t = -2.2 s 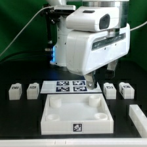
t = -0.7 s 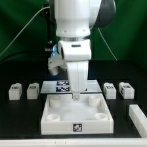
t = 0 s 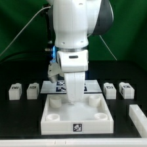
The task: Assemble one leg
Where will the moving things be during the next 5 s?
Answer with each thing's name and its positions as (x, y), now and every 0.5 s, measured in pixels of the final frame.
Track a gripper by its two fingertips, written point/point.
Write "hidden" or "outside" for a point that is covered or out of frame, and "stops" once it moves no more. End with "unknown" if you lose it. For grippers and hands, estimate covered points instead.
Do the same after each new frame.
white square tabletop: (76, 114) (79, 116) (82, 117) (103, 122) (105, 123) stops
gripper: (74, 102)/(73, 98) (73, 100)/(73, 99) (74, 100)/(74, 99) (95, 106)/(94, 105) (96, 109)/(96, 107) (97, 112)/(95, 104) (97, 115)/(94, 103) (97, 114)/(95, 102) (110, 91)/(118, 83) (117, 85)/(136, 81) (125, 86)/(146, 83)

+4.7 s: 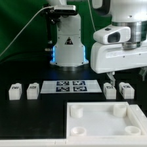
white table leg with tags: (127, 90) (127, 90) (127, 90) (127, 90) (127, 90) (130, 90) (130, 90) (129, 83) (128, 71) (127, 59) (122, 66)
gripper: (118, 85)/(140, 82) (124, 84)/(145, 81) (123, 84)/(144, 82) (124, 87)/(144, 86) (122, 90)/(142, 88) (125, 89)/(138, 89) (127, 89)/(136, 89) (128, 89)/(136, 89) (127, 80)/(137, 78) (122, 52)/(133, 51) (115, 59)/(127, 58)

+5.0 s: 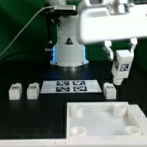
white table leg with tags: (122, 66) (124, 60) (129, 76) (136, 91) (142, 103) (136, 109) (135, 114) stops
gripper: (115, 59)/(127, 58) (116, 50)/(129, 49) (116, 52)/(129, 52) (126, 80)/(139, 78) (133, 94)/(146, 91) (127, 101)/(140, 99) (126, 106)/(139, 104) (126, 107)/(139, 105) (118, 110)/(146, 105) (117, 110)/(146, 105) (117, 106)/outside

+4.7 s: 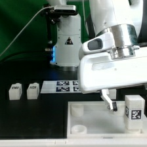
white table leg with tags: (134, 115) (134, 115) (134, 115) (134, 115) (134, 116) (135, 116) (135, 117) (135, 117) (135, 117) (135, 117) (135, 119)
gripper: (117, 110)/(146, 105) (118, 106)/outside (119, 109)/outside (126, 107)/(141, 105) (129, 106)/(142, 109) (136, 106)/(144, 111) (125, 105)/outside (122, 109)/outside (130, 109)/(146, 107) (129, 107)/(142, 110) (133, 107)/(141, 112)

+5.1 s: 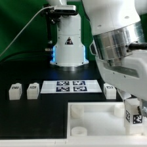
gripper: (133, 108)/(142, 112) (123, 109)/outside (120, 116)/outside (127, 114)/(143, 113) (126, 111)/(136, 115) (131, 110)/(137, 115) (121, 111)/outside (124, 112)/outside (130, 112)/outside (131, 110)/(143, 113) (137, 109)/(141, 115)

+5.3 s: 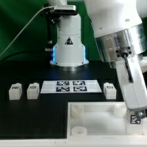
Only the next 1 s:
gripper: (139, 109)/(141, 115) (137, 106)/(144, 118) (130, 94)/outside

